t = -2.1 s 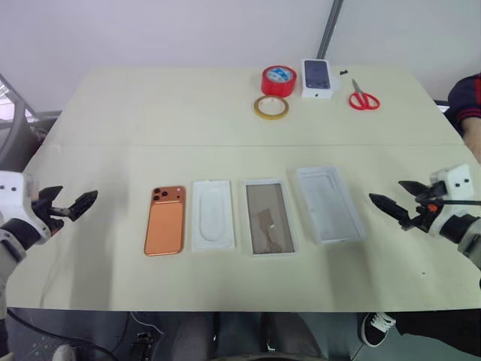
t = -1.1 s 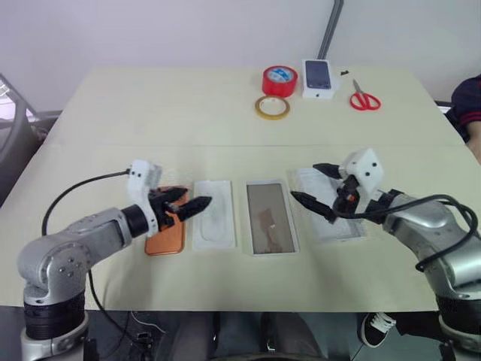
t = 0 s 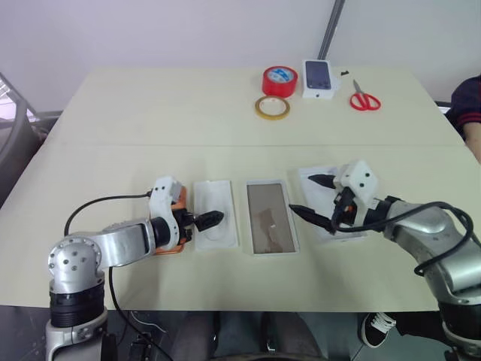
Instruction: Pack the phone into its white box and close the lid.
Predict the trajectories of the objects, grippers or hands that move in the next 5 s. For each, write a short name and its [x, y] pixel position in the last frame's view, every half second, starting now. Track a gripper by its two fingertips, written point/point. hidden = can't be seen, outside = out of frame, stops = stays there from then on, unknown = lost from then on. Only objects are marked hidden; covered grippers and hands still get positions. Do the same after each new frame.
orange phone: [165, 220] [165, 220] [165, 220] [165, 220] [165, 220] [165, 220] [165, 220] [165, 220] [170, 220] [175, 217] [176, 217]
white insert tray: [216, 214] [222, 210] [226, 203] [232, 196] [238, 193] [242, 197] [246, 201] stops
white box base with brown interior: [271, 217] [271, 217] [264, 213] [254, 208] [246, 203] stops
left gripper: [224, 214]/[198, 219] [212, 208]/[205, 215] [213, 200]/[208, 207] [218, 193]/[212, 201] [225, 190]/[216, 198] [202, 187]/[187, 190] [180, 185]/[157, 182] [157, 201]/[143, 202] [167, 213]/[152, 220] [187, 216]/[166, 224] [187, 218]/[171, 224]
right gripper: [289, 205]/[307, 178] [280, 253]/[285, 223] [277, 257]/[278, 230] [277, 235]/[282, 208] [278, 217]/[286, 191] [262, 210]/[267, 194] [245, 202]/[247, 196] [221, 200]/[223, 197] [197, 212]/[198, 209] [191, 222]/[191, 218] [196, 218]/[197, 215]

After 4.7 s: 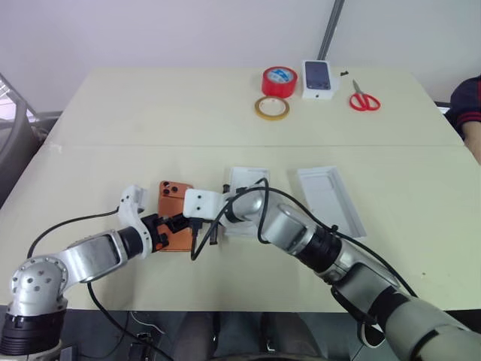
orange phone: [176, 216] [176, 217] [177, 215] [208, 194] [232, 186] [238, 193] [244, 200] [252, 201] [291, 214] [319, 226] [319, 227]
white insert tray: [247, 202] [247, 202] [247, 202] [247, 202] [247, 202] [247, 202] [247, 202] [252, 202] [291, 215] [319, 226] [319, 227]
white box base with brown interior: [246, 203] [246, 203] [246, 203] [246, 203] [246, 203] [246, 203] [246, 203] [252, 203] [292, 215] [320, 227] [319, 227]
white box lid with phone picture: [331, 205] [331, 205] [331, 205] [331, 205] [331, 205] [331, 205] [331, 205] [333, 206] [351, 208] [365, 209] [365, 207]
left gripper: [192, 217]/[170, 223] [184, 218]/[171, 224] [180, 215]/[172, 221] [209, 194]/[202, 200] [226, 184]/[218, 190] [220, 188]/[213, 193] [214, 192]/[208, 197] [227, 198]/[223, 202] [269, 215]/[266, 218] [295, 227]/[292, 228] [271, 217]/[269, 219]
right gripper: [192, 222]/[192, 218] [199, 216]/[199, 213] [221, 205]/[222, 203] [270, 195]/[271, 193] [292, 191]/[294, 188] [290, 189]/[292, 187] [288, 187]/[289, 185] [275, 203]/[276, 200] [308, 215]/[310, 212] [338, 227]/[340, 224] [346, 225]/[357, 214]

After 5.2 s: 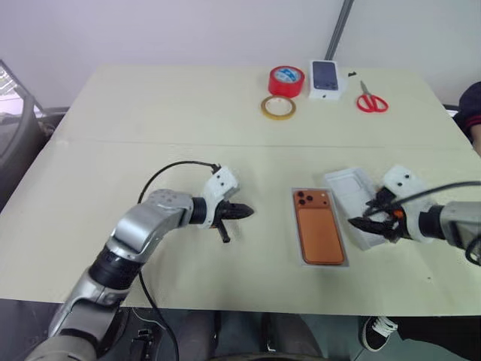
white box lid with phone picture: [363, 207] [363, 200] [367, 183] [257, 192] [277, 215] [294, 222] [301, 224] [307, 224] [316, 224] [321, 223] [320, 224]
left gripper: [254, 211]/[252, 213] [251, 219]/[249, 221] [245, 218]/[243, 220] [233, 196]/[232, 199] [265, 202]/[264, 204] [287, 198]/[284, 201] [270, 220]/[269, 222] [278, 230]/[277, 232] [289, 228]/[287, 230] [297, 226]/[295, 228] [299, 222]/[297, 224]
right gripper: [348, 220]/[365, 204] [342, 210]/[357, 200] [349, 192]/[355, 189] [247, 193]/[251, 193] [286, 195]/[295, 193] [328, 195]/[340, 208] [328, 209]/[334, 214] [331, 215]/[334, 217] [339, 217]/[342, 219] [343, 221]/[345, 223] [335, 234]/[337, 234]

